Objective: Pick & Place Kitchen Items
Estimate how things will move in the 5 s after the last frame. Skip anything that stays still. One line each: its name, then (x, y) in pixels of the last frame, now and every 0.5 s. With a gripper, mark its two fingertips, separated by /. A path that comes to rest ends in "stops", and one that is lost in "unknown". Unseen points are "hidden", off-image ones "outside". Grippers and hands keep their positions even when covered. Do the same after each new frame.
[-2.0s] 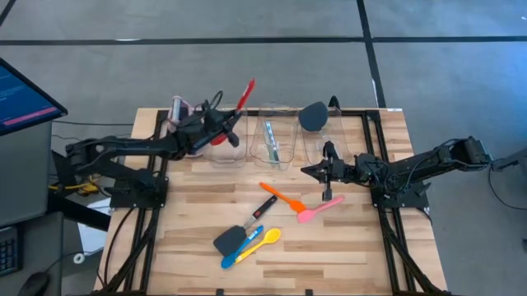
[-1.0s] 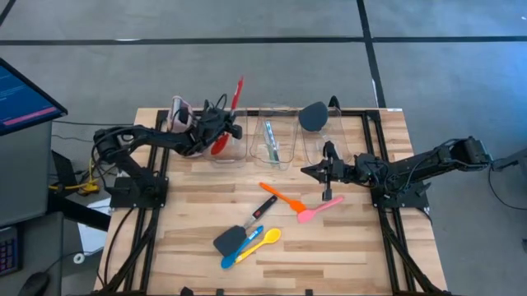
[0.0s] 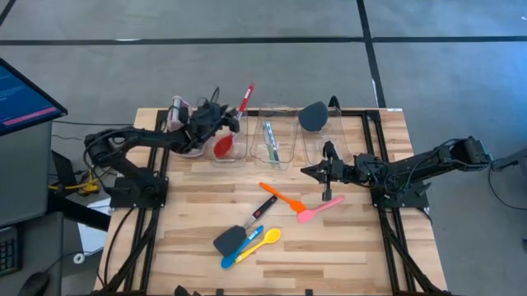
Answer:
robot's left gripper: (229, 106)/(235, 108) (241, 117)/(242, 121) (239, 157)/(239, 158) (238, 166)/(237, 166) (238, 166)/(237, 166) (238, 166)/(237, 166) (238, 168)/(237, 168) (240, 177)/(240, 177) (250, 187)/(250, 187) (254, 185)/(254, 186) (261, 203)/(261, 203)

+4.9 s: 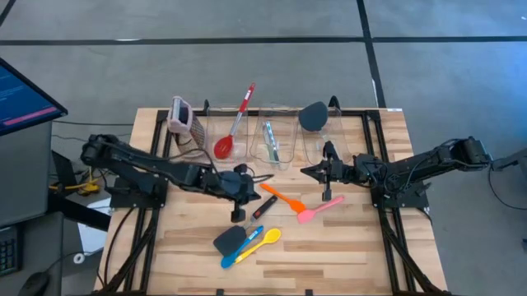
robot's left gripper: (260, 198)/(260, 199) (258, 215)/(258, 215) (251, 216)/(251, 216) (249, 215)/(249, 215) (250, 214)/(250, 214) (250, 208)/(252, 211) (250, 204)/(254, 213) (251, 203)/(255, 214) (252, 206)/(257, 216) (251, 212)/(255, 222) (251, 215)/(255, 224)

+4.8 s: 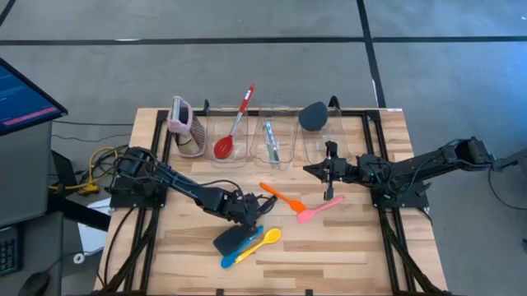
black rectangular spatula: (243, 229) (243, 229) (242, 226) (241, 223) (241, 221) (241, 215) (240, 196) stops
robot's left gripper: (250, 215)/(254, 224) (251, 215)/(255, 224) (252, 216)/(255, 223) (253, 219)/(254, 220) (253, 218)/(254, 219) (255, 210)/(255, 211) (253, 190)/(254, 192) stops
robot's right gripper: (303, 168)/(303, 168) (303, 168)/(303, 168) (303, 168)/(303, 168) (303, 168)/(303, 168) (303, 168)/(303, 168) (303, 168)/(303, 168) (303, 168)/(303, 168) (303, 168)/(303, 168) (291, 175)/(291, 175) (278, 185)/(278, 185) (277, 183)/(277, 183)

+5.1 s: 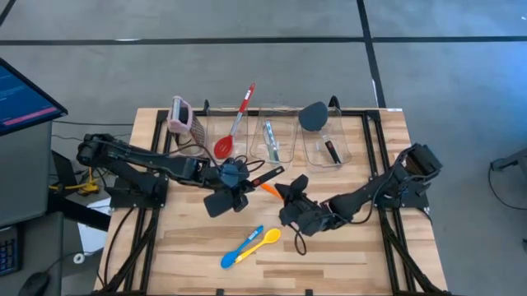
black rectangular spatula: (240, 192) (240, 192) (240, 195) (240, 196) (239, 193) (237, 188) (239, 186) (240, 187) (247, 182) (278, 153) (302, 132)
robot's left gripper: (253, 186)/(254, 188) (253, 186)/(254, 188) (254, 190)/(254, 192) (256, 191)/(256, 193) (256, 191)/(257, 193) (259, 189)/(260, 194) (260, 180)/(261, 186) (253, 169)/(253, 176) (246, 172)/(246, 175) (245, 177)/(245, 177) (245, 177)/(245, 177)
robot's right gripper: (276, 184)/(276, 184) (274, 188)/(275, 182) (271, 183)/(272, 175) (267, 181)/(268, 174) (268, 178)/(268, 175) (268, 178)/(268, 175) (269, 177)/(269, 174) (270, 178)/(270, 175) (271, 176)/(272, 173) (298, 158)/(299, 156) (322, 143)/(324, 141)

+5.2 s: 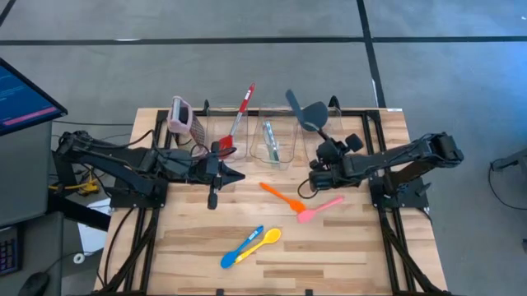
black rectangular spatula: (310, 125) (310, 123) (316, 117) (317, 119) (315, 123) (313, 130) (315, 131) stops
robot's left gripper: (245, 177)/(245, 177) (245, 176)/(245, 176) (245, 174)/(245, 174) (246, 165)/(246, 165) (246, 165)/(246, 165) (246, 165)/(246, 165) (246, 165)/(246, 165) (246, 165)/(246, 165) (246, 165)/(246, 165) (246, 165)/(246, 165) (250, 168)/(250, 168)
robot's right gripper: (327, 140)/(329, 138) (326, 140)/(329, 138) (326, 134)/(328, 132) (331, 139)/(333, 137) (330, 140)/(333, 138) (326, 142)/(336, 136) (330, 137)/(336, 133) (325, 147)/(328, 145) (305, 171)/(305, 171) (302, 185)/(302, 185) (299, 189)/(299, 189)

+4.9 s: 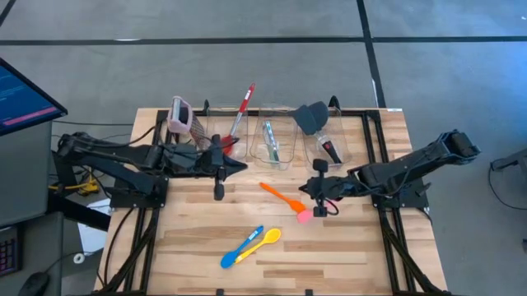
robot's left gripper: (247, 166)/(247, 166) (258, 177)/(258, 178) (260, 192)/(260, 193) (255, 212)/(255, 213) (256, 217)/(256, 217) (262, 220)/(262, 220) (273, 227)/(273, 228) (257, 237)/(257, 237) (247, 230)/(247, 230) (242, 232)/(246, 237) (246, 234)/(250, 239)

